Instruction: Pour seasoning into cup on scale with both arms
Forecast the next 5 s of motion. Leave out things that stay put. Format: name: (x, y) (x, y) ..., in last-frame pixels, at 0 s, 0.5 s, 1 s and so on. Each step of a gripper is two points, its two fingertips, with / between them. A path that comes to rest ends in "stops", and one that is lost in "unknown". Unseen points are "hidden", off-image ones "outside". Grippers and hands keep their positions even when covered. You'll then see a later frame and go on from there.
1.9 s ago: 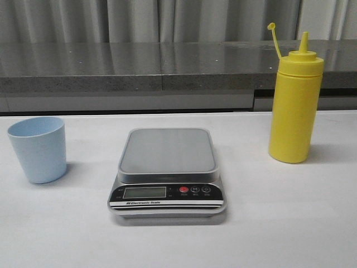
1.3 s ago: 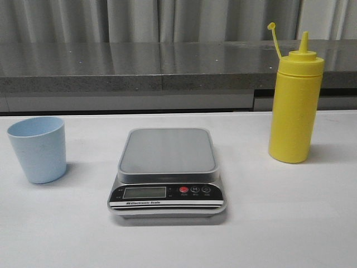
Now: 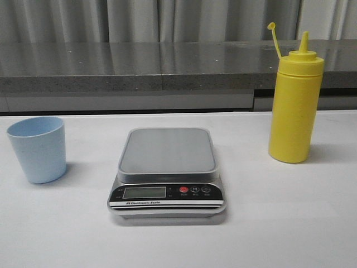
light blue cup: (39, 150) (39, 150) (39, 150) (39, 150) (39, 150) (40, 149) (47, 130) (87, 72) (158, 80) (160, 121) (161, 122)
robot's left gripper: outside outside outside/(26, 104) (14, 142)/(45, 141) (19, 159)/(49, 157) (30, 157)/(39, 157) (35, 152)/(38, 152) (76, 85)/(78, 85) (151, 87)/(153, 87) (155, 122)/(157, 122) (148, 121)/(167, 126)

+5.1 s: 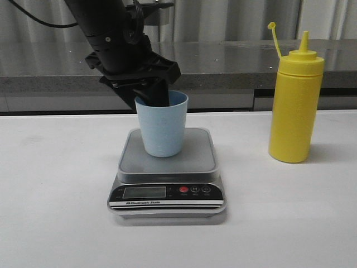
robot's left gripper: (148, 120)/(168, 125) (149, 81)/(164, 84) (138, 60)/(138, 60) (36, 56)/(36, 56) outside outside outside stops
robot's right gripper: outside outside outside outside outside outside outside outside outside outside (356, 104)/outside

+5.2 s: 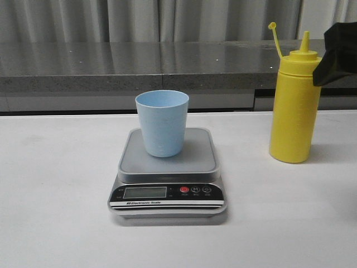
yellow squeeze bottle: (295, 104) (295, 104) (296, 103) (297, 99) (296, 93) (284, 81) (265, 66) (245, 46) (247, 31) (244, 21) (240, 10)
robot's right gripper: (345, 108)/outside (309, 127)/(350, 131) (298, 138)/(336, 141) (295, 138)/(332, 141) (296, 137)/(326, 139) (297, 124)/(325, 115) (291, 114)/(301, 85) (282, 86)/(275, 53) (274, 66)/(263, 34) (255, 80)/(243, 51) (252, 61)/(259, 26)

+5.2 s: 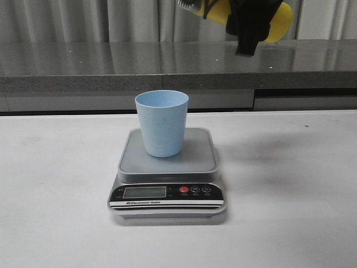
yellow squeeze bottle: (239, 6) (275, 17) (308, 34) (326, 68) (337, 92) (335, 100) (333, 107) (332, 112) stops
robot's right gripper: (253, 51)/(263, 15) (285, 51)/(306, 22) (314, 74)/(344, 60) (335, 106)/outside (331, 147)/outside (325, 156)/outside (334, 157)/outside outside outside outside outside

